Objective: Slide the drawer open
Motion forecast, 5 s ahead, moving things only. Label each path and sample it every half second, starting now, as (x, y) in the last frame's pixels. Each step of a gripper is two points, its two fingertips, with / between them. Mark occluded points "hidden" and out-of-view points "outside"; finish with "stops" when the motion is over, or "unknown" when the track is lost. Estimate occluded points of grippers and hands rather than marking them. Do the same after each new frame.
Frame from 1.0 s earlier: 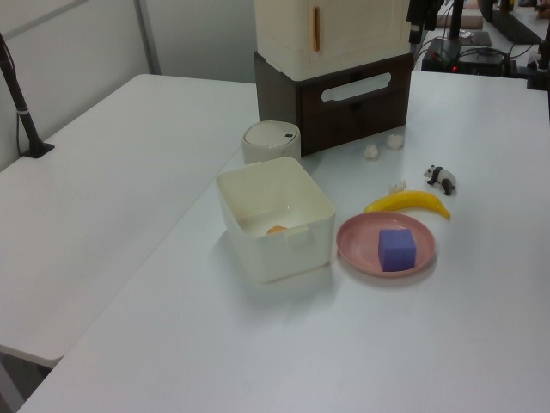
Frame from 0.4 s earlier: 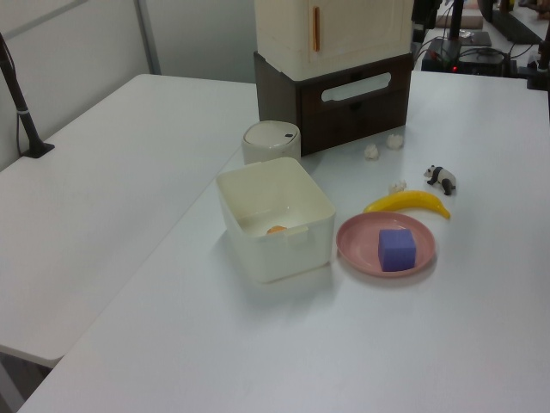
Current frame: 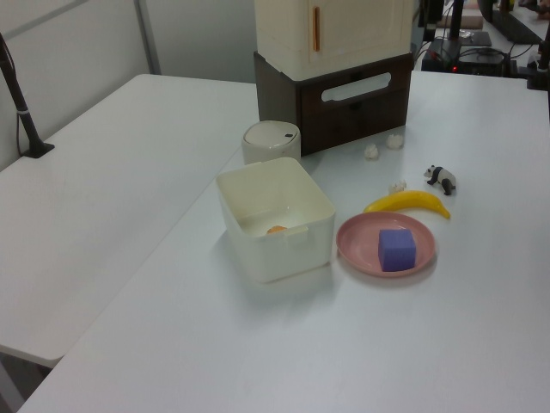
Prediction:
dark brown drawer with white handle: (356, 87) (356, 87) (356, 87) (356, 87) (356, 87) (356, 87) (356, 87) (356, 87) (357, 88) (359, 90) (365, 96)
gripper: (424, 25)/(428, 38) (419, 26)/(442, 38) (413, 40)/(437, 53) (384, 66)/(403, 85) (378, 66)/(397, 85) (374, 72)/(391, 92) (373, 81)/(390, 101) (372, 86)/(389, 106) (372, 92)/(389, 111) (373, 98)/(391, 115) (380, 102)/(401, 117)

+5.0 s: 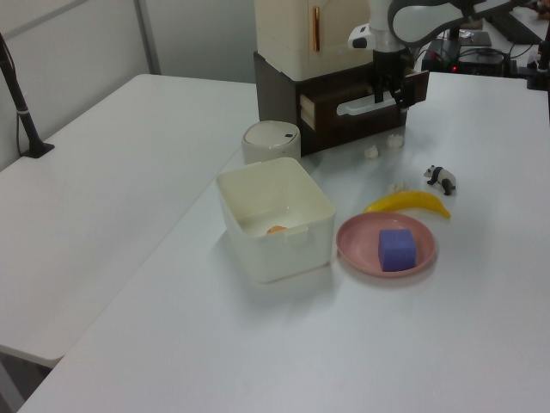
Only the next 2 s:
gripper: (380, 102)/(402, 117) (381, 99)/(398, 115) (413, 52)/(417, 67) (445, 25)/(436, 38) (440, 24)/(430, 36)

